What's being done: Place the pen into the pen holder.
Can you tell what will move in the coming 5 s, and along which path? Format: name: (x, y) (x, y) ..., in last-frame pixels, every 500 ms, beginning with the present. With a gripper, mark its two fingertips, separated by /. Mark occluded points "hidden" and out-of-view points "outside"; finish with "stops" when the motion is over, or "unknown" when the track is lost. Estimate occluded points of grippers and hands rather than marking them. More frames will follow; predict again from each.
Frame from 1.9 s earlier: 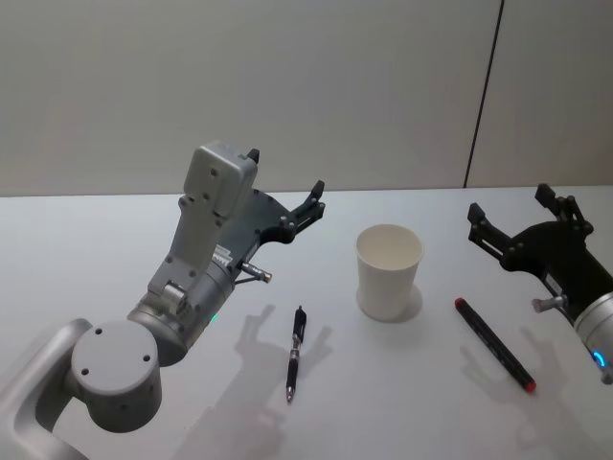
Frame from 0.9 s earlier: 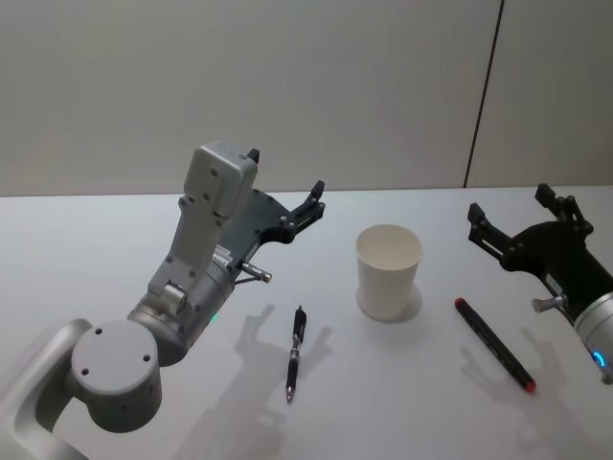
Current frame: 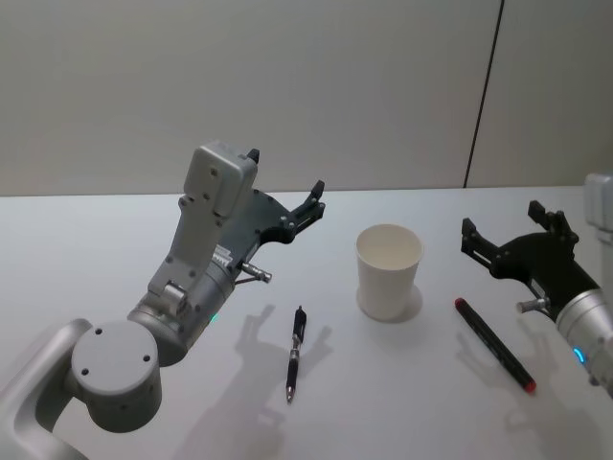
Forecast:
black marker with red ends: (495, 345) (495, 345) (495, 345) (495, 345) (495, 345) (494, 346) (492, 347) (490, 327) (487, 293) (484, 259) (465, 225)
robot's right gripper: (464, 228)/(528, 209) (463, 246)/(524, 229) (457, 276)/(515, 257) (456, 304)/(511, 286) (454, 325)/(508, 308) (459, 331)/(495, 321) (471, 329)/(482, 326) (469, 325)/(480, 322) (466, 287)/(477, 284) (464, 240)/(475, 237) (457, 188)/(469, 184)

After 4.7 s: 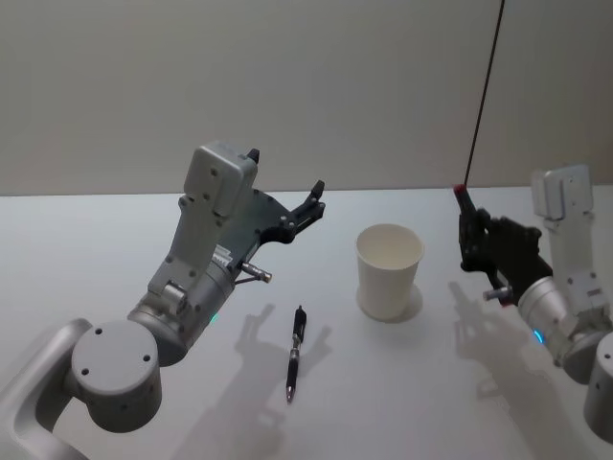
black marker with red ends: (483, 245) (454, 211) (425, 177) (397, 143) (384, 159) (380, 174) (381, 183) (368, 239) (388, 251) (383, 251) (380, 251)
robot's right gripper: (463, 220)/(474, 216) (450, 166)/(463, 162) (409, 128)/(422, 122) (379, 124)/(391, 118) (366, 140)/(378, 134) (362, 153)/(373, 148) (363, 161)/(374, 155) (353, 170)/(388, 153) (345, 174)/(400, 148) (372, 153)/(432, 131) (427, 139)/(494, 123)

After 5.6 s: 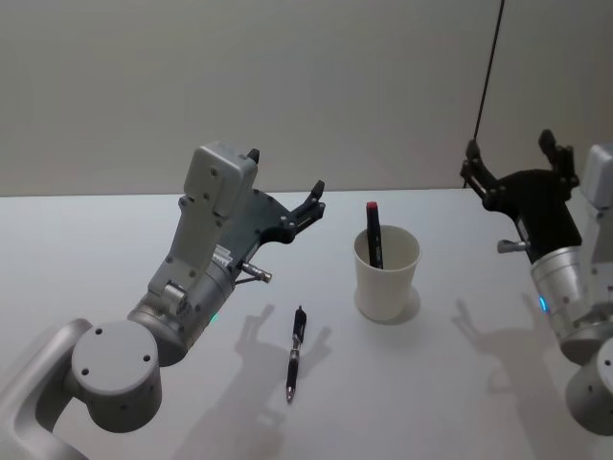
black and silver ballpoint pen: (296, 353) (296, 353) (296, 353) (296, 353) (296, 353) (296, 353) (296, 353) (296, 353) (295, 353) (292, 349) (289, 339)
robot's left gripper: (254, 161)/(316, 193) (254, 161)/(316, 193) (253, 168)/(314, 198) (242, 201)/(303, 221) (240, 252)/(299, 264) (248, 297)/(305, 306) (254, 326)/(310, 333) (255, 345)/(310, 355) (267, 355)/(300, 362) (271, 363)/(296, 368) (268, 363)/(288, 368)
robot's right gripper: (471, 149)/(541, 138) (483, 155)/(554, 144) (487, 157)/(558, 147) stops

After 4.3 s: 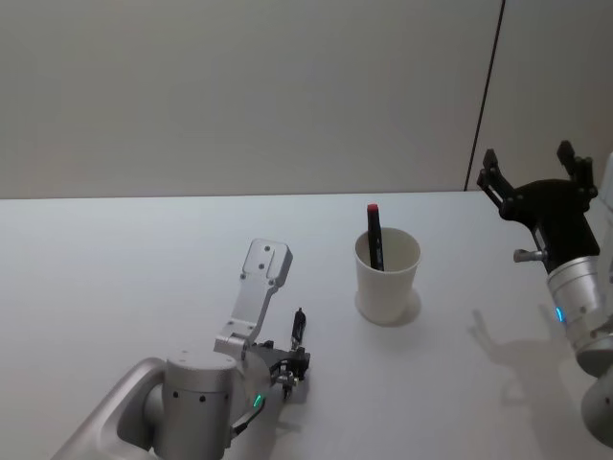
black and silver ballpoint pen: (293, 353) (290, 343) (287, 333) (284, 323) (269, 268) hidden (267, 168) (287, 143) (301, 144) (310, 167) (325, 194)
robot's left gripper: (271, 360)/(298, 366) (268, 364)/(290, 369) (270, 361)/(282, 365) (272, 334)/(281, 337) (258, 284)/(268, 287) (244, 235)/(254, 238) (249, 189)/(260, 194) (268, 163)/(278, 169) (286, 165)/(295, 172) (296, 187)/(304, 195) (310, 212)/(316, 221)

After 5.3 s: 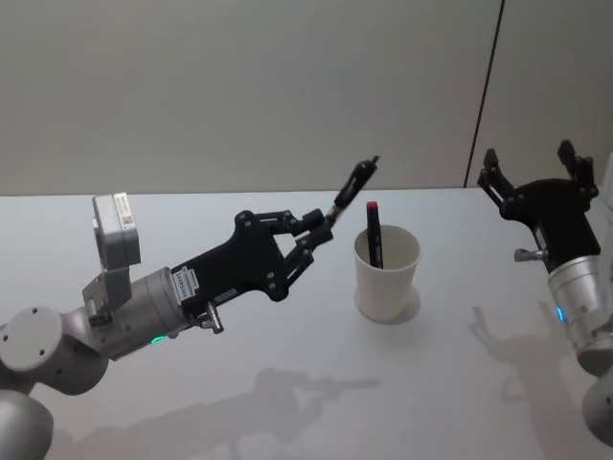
black and silver ballpoint pen: (335, 211) (342, 219) (348, 227) stops
robot's left gripper: (324, 225)/(329, 234) (334, 235)/(338, 246) (337, 239)/(341, 249) stops
robot's right gripper: (488, 157)/(560, 147) (487, 158)/(559, 147) (466, 164)/(535, 148) (437, 180)/(500, 154) (417, 207)/(472, 168) (414, 243)/(459, 190) (416, 247)/(454, 193) (400, 242)/(434, 188) (371, 239)/(404, 186) (353, 224)/(376, 189) (347, 213)/(355, 201)

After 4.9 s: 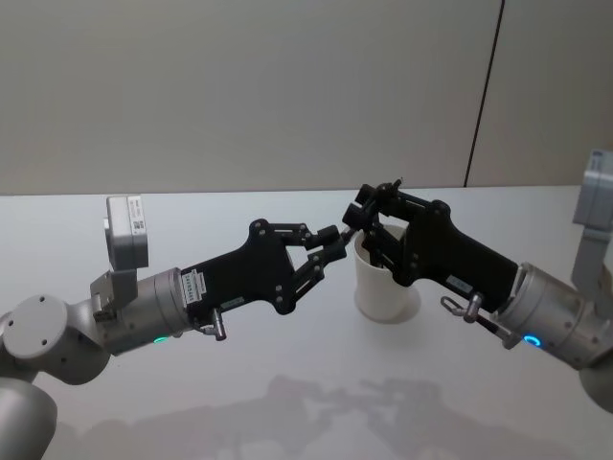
black and silver ballpoint pen: (350, 231) (350, 230) (357, 229) (357, 227) (367, 219) (394, 198) (420, 177) (410, 183) (398, 204) (386, 247) (379, 273)
robot's left gripper: (338, 240)/(342, 250) (338, 240)/(342, 250) (338, 233)/(347, 256) (334, 217)/(354, 272) (330, 212)/(356, 279) stops
robot's right gripper: (347, 214)/(358, 198) (344, 210)/(350, 201) (343, 208)/(348, 199) (343, 207)/(348, 197) (350, 199)/(356, 190) (380, 174)/(388, 166) (414, 150)/(423, 143) (403, 154)/(413, 148) (372, 170)/(391, 159) (349, 182)/(394, 156) (343, 186)/(397, 155)

